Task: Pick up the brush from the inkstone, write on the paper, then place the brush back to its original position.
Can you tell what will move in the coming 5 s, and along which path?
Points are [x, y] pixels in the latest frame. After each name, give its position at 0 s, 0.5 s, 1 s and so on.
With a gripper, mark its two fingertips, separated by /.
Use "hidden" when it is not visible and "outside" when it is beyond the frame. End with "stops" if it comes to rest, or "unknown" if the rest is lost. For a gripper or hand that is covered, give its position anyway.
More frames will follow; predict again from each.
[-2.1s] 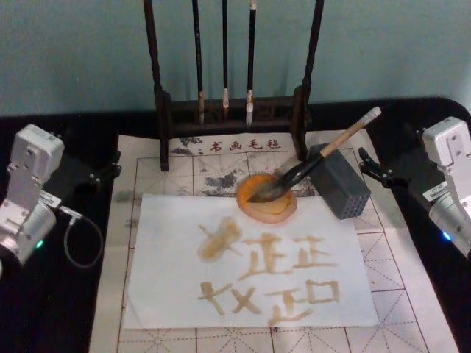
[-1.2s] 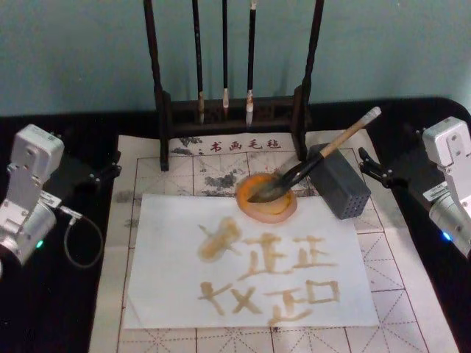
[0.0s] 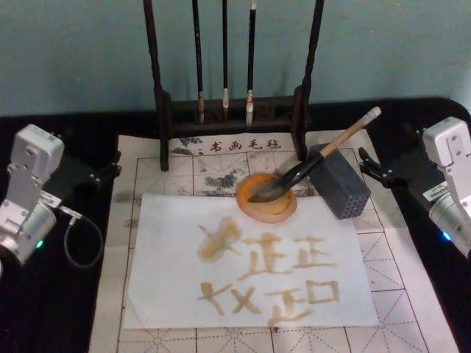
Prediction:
robot's right gripper: [362, 150]/[405, 126] [360, 152]/[403, 132] [361, 144]/[397, 145] [358, 126]/[385, 143] [346, 120]/[369, 142] [340, 111]/[362, 133] [338, 106]/[360, 128] [336, 111]/[357, 133] [335, 116]/[357, 137] [336, 116]/[355, 135] [342, 121]/[351, 130]

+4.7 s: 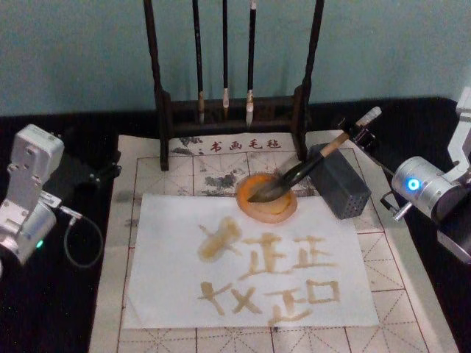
large calligraphy brush with wooden handle: [314, 160] [315, 158] [316, 157] [317, 147] [322, 149] [330, 160] [337, 174] [340, 194] [341, 204] [342, 211] [341, 217]
robot's right gripper: [338, 118]/[353, 133] [344, 124]/[349, 129] [345, 122]/[350, 126] [345, 102]/[350, 106] [335, 93]/[341, 92] [338, 106]/[344, 101] [342, 139]/[348, 131] [342, 165]/[347, 155] [342, 180]/[347, 169] [342, 185]/[346, 175] [341, 191]/[345, 181]

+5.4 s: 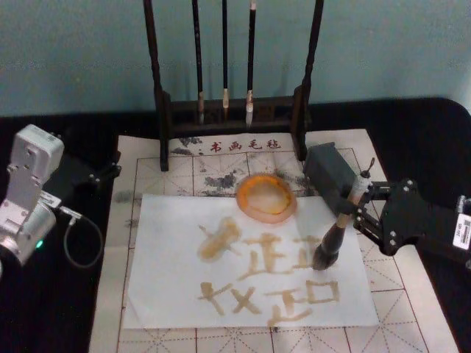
large calligraphy brush with wooden handle: [341, 223] [344, 232] [347, 243] [351, 254] [355, 265] [358, 273] [360, 277] [362, 247] [359, 197] [350, 162] [339, 132]
robot's right gripper: [340, 201]/[344, 190] [342, 212]/[346, 201] [346, 227]/[349, 215] [351, 240]/[354, 228] [357, 251]/[359, 237] [361, 258]/[362, 244] [363, 264]/[364, 250] [366, 233]/[368, 219] [371, 168]/[375, 157] [370, 114]/[375, 108] [362, 88]/[366, 88]

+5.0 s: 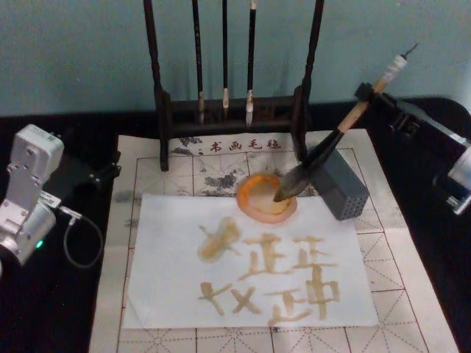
large calligraphy brush with wooden handle: [339, 132] [330, 129] [325, 135] [321, 142] [320, 149] [317, 153] [314, 156] [314, 158] stops
robot's right gripper: [362, 88]/[366, 88] [355, 83]/[359, 86] [352, 94]/[356, 98] [351, 102]/[355, 107] [351, 111]/[355, 116] [346, 116]/[350, 121] [346, 119]/[350, 124] [345, 122]/[349, 127] [345, 121]/[349, 127] [341, 116]/[350, 130] [337, 111]/[355, 136]

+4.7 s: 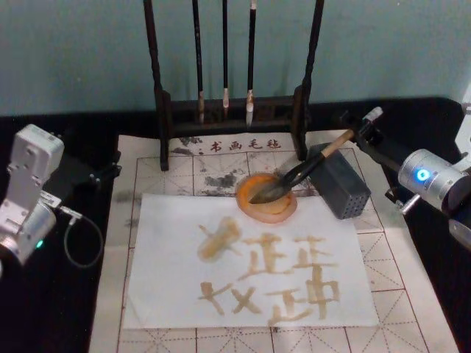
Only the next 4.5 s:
robot's right gripper: [339, 114]/[352, 133] [337, 111]/[355, 136] [344, 122]/[362, 147] [346, 142]/[371, 154] [335, 158]/[373, 148] [331, 166]/[371, 148] stops

